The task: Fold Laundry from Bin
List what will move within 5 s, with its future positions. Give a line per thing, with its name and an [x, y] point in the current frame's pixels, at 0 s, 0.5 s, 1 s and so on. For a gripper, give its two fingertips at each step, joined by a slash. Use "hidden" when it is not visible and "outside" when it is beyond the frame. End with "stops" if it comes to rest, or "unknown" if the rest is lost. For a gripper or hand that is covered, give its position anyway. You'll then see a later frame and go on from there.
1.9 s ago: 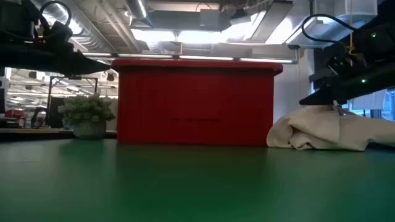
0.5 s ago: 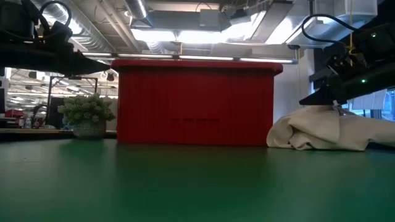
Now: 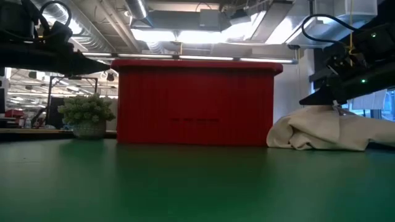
left gripper: [111, 67]/[109, 67] [111, 67]/[109, 67] [111, 67]/[109, 67] [111, 67]/[109, 67] [111, 67]/[109, 67] [111, 67]/[109, 67] [111, 67]/[109, 67] [110, 59]/[108, 59] [107, 45]/[106, 46] [112, 43]/[110, 43] [123, 45]/[122, 46]
right gripper: [299, 102]/[301, 103] [299, 102]/[301, 103] [299, 102]/[301, 103] [299, 102]/[301, 103] [299, 102]/[301, 103] [299, 101]/[301, 102] [297, 96]/[299, 98] [295, 82]/[297, 83] [291, 57]/[293, 58] [279, 47]/[282, 49] [259, 49]/[261, 51]

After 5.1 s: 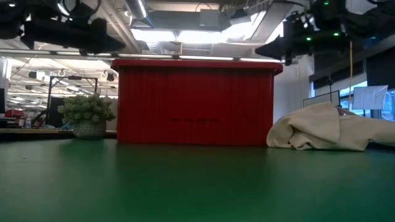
dark green garment with white tags: hidden hidden hidden hidden hidden hidden hidden hidden [204, 70] [217, 57] [232, 57]
left gripper: [126, 45]/[124, 46] [130, 51]/[127, 52] [130, 51]/[127, 52] [132, 48]/[130, 50] [134, 45]/[131, 47] [148, 44]/[146, 46] [153, 46]/[151, 48] stops
right gripper: [255, 50]/[257, 52] [239, 48]/[241, 50] [233, 46]/[236, 51] [231, 44]/[235, 50] [228, 38]/[232, 44] [215, 60]/[218, 64] [205, 73]/[208, 76] [205, 59]/[207, 61] [208, 38]/[210, 40] outside outside

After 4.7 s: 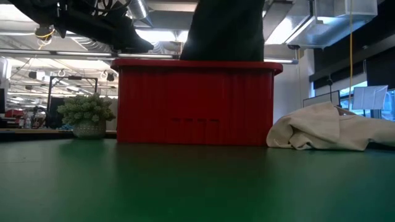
dark green garment with white tags: [222, 52] [238, 60] [254, 67] [243, 73] [225, 86] [226, 99] [224, 109] [225, 116] stops
left gripper: [154, 47]/[152, 49] [154, 47]/[152, 49] [154, 47]/[152, 49] [154, 47]/[152, 49] [155, 45]/[152, 51] [158, 39]/[154, 49] [161, 42]/[154, 53] [160, 59]/[151, 66] [160, 70]/[151, 74] [163, 69]/[155, 74] [165, 74]/[158, 77]
right gripper: outside outside outside outside outside [197, 14]/[199, 16] [195, 25]/[198, 27] [196, 41]/[199, 43] [199, 49]/[201, 52] stops

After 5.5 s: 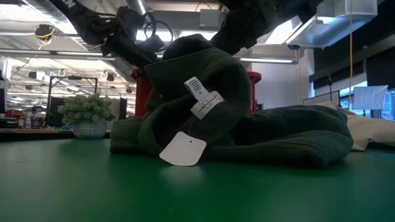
dark green garment with white tags: [226, 118] [226, 118] [226, 118] [227, 119] [227, 119] [229, 121] [232, 124] [234, 126] [239, 126] [244, 127] [245, 127]
left gripper: [165, 75]/[159, 77] [169, 67]/[162, 70] [163, 69]/[157, 71] [158, 82]/[151, 84] [160, 77]/[153, 79] [163, 62]/[158, 64] [166, 47]/[162, 49] [170, 36]/[167, 38] [175, 43]/[173, 45] [181, 49]/[179, 51] [184, 52]/[181, 55]
right gripper: [199, 50]/[202, 52] [201, 52]/[204, 55] [201, 52]/[204, 55] [202, 54]/[204, 56] [202, 57]/[205, 59] [208, 62]/[210, 64] [213, 66]/[216, 68] [218, 71]/[220, 72] [220, 72]/[222, 74] stops

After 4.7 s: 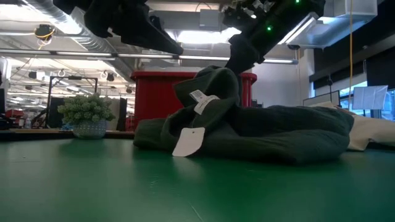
left gripper: [183, 51]/[181, 54] [184, 53]/[181, 55] [185, 50]/[182, 53] [185, 47]/[183, 50] [185, 58]/[182, 61] [182, 67]/[179, 70] [177, 72]/[172, 75] [175, 75]/[170, 78] [173, 85]/[168, 87] [172, 94]/[166, 95] [172, 97]/[165, 98]
right gripper: [222, 73]/[225, 75] [221, 73]/[224, 75] [221, 73]/[224, 75] [223, 76]/[229, 79] [223, 66]/[227, 73] [210, 57]/[213, 62] [200, 67]/[204, 71] [198, 78]/[203, 81] [201, 85]/[206, 89] [205, 87]/[209, 92] [211, 80]/[215, 86]

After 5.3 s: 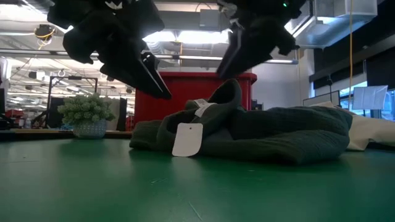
left gripper: [172, 97]/[165, 98] [171, 97]/[165, 98] [172, 96]/[168, 97] [172, 96]/[169, 97] [172, 96]/[169, 97] [172, 96]/[166, 98] [172, 96]/[161, 99] [172, 121]/[163, 132] [178, 125]/[174, 137] [185, 122]/[179, 132] [187, 109]/[183, 115]
right gripper: [217, 73]/[221, 78] [226, 79]/[230, 86] [227, 83]/[230, 87] [227, 84]/[229, 88] [226, 85]/[228, 88] [220, 72]/[222, 74] [219, 59]/[222, 61] [219, 59]/[222, 61] [220, 59]/[222, 61] [222, 59]/[225, 61] [226, 55]/[232, 60]

